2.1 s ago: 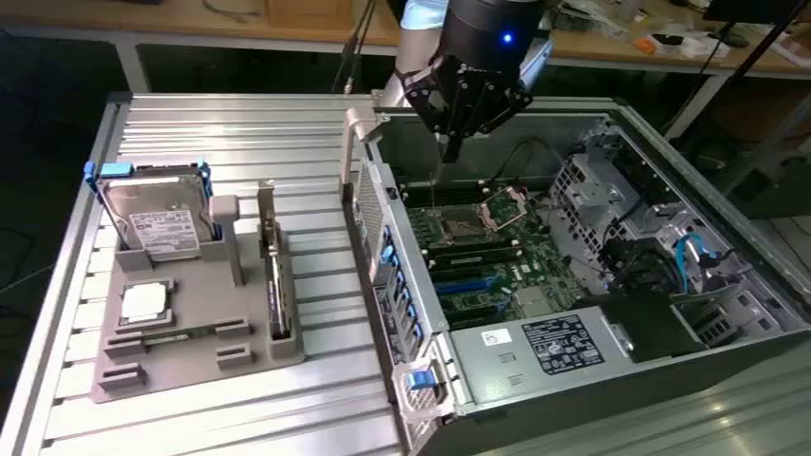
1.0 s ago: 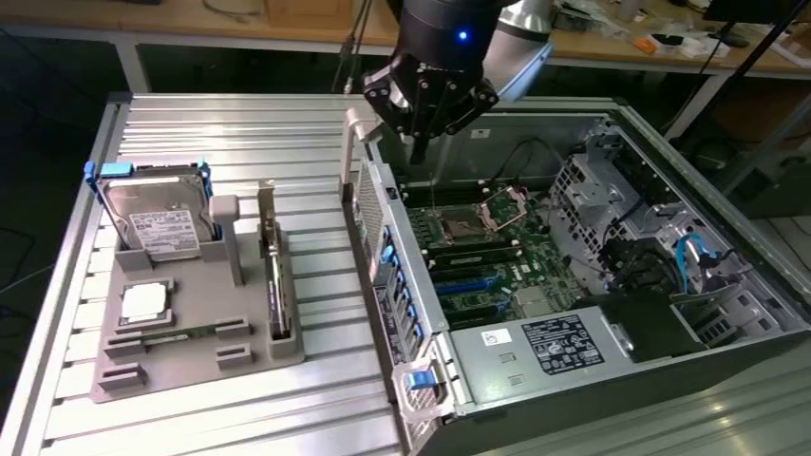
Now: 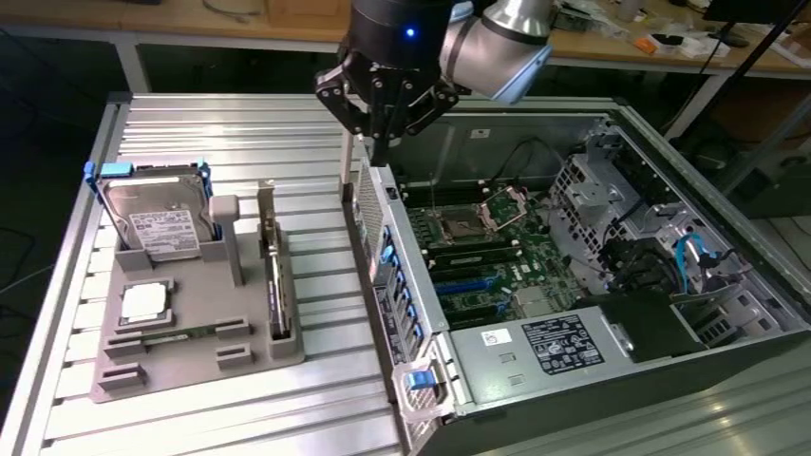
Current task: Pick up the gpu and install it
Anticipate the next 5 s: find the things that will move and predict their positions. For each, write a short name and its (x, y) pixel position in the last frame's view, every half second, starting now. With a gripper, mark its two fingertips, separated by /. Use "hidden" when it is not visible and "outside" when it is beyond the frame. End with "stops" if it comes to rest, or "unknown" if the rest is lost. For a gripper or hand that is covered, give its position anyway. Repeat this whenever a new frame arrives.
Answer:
gripper: (378, 160)/(378, 160) (363, 161)/(363, 161) (348, 161)/(348, 161) (335, 162)/(335, 162) (322, 163)/(321, 163) (305, 164)/(305, 164) (291, 164)/(291, 164) (277, 165)/(276, 165) (258, 166)/(257, 166) stops

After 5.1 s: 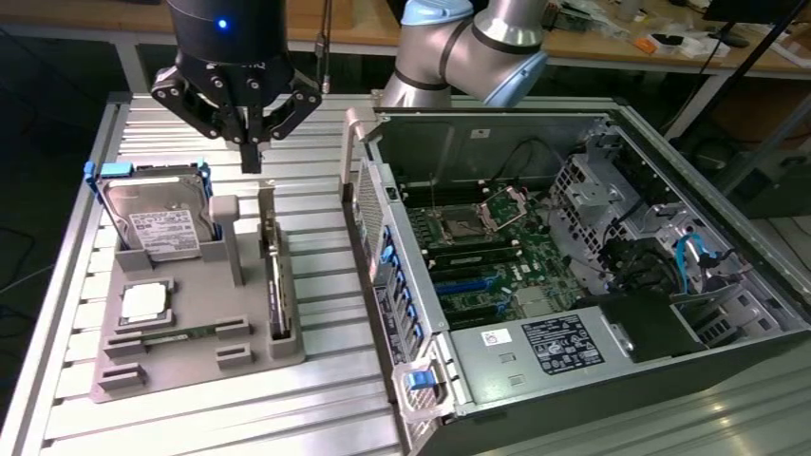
gripper: (253, 166)/(253, 166) (254, 166)/(252, 166) (265, 166)/(240, 166) (277, 166)/(227, 167) (278, 169)/(221, 171) (278, 177)/(222, 180) (278, 186)/(224, 190) (280, 199)/(226, 204) (280, 208)/(227, 213) (281, 215)/(228, 220) (281, 221)/(230, 227)

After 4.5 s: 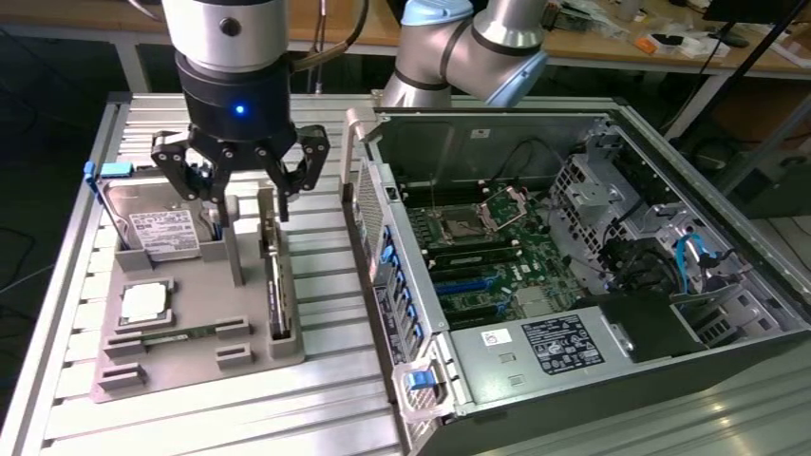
gripper: (281, 215)/(228, 220) (281, 221)/(230, 227) (282, 227)/(231, 233) (283, 238)/(233, 245) (287, 244)/(238, 250) (290, 249)/(241, 255) (290, 256)/(243, 263) (291, 263)/(244, 270) (291, 271)/(245, 278) (292, 276)/(246, 283) (296, 277)/(251, 284)

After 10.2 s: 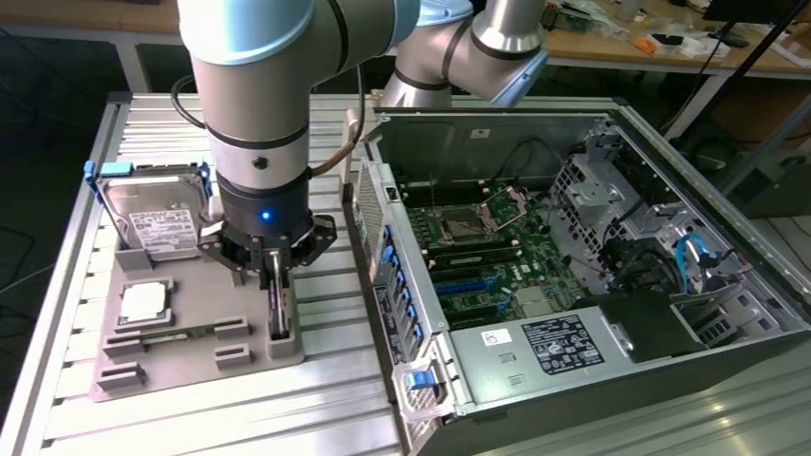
graphics card: (275, 279) (274, 272) (273, 265) (272, 259) (271, 252) (269, 244) (268, 235) (267, 225) (266, 216) (265, 206) (264, 197)
gripper: (283, 281)/(267, 282) (282, 274)/(267, 275) (282, 264)/(265, 266) (281, 256)/(264, 257) (280, 247)/(263, 249) (279, 239)/(262, 240) (279, 229)/(261, 230) (278, 219)/(259, 220) (277, 209)/(258, 210) (276, 198)/(256, 199) (275, 188)/(255, 189)

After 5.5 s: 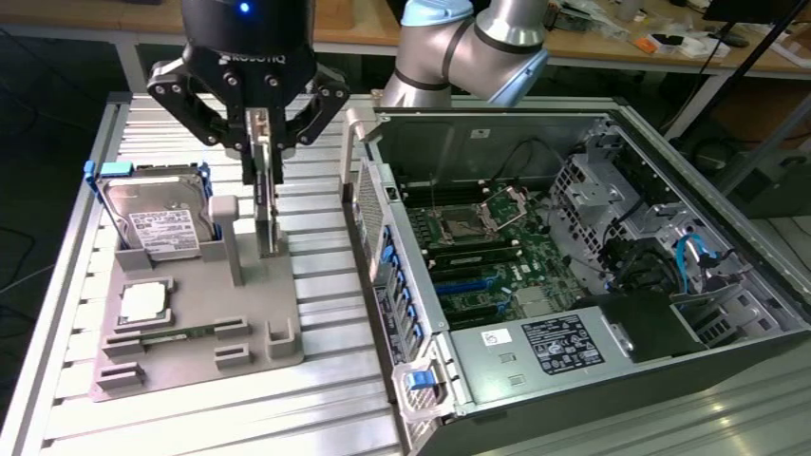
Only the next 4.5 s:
graphics card: (264, 187) (264, 177) (285, 176) (309, 175) (329, 177) (349, 179) (369, 181) (376, 180) (385, 179) (400, 179)
gripper: (275, 177)/(254, 177) (275, 169)/(254, 169) (294, 168)/(273, 168) (318, 167)/(298, 167) (339, 166)/(320, 167) (360, 166)/(341, 166) (377, 165)/(359, 166) (382, 163)/(364, 164) (393, 162)/(375, 162) (408, 161)/(390, 161)

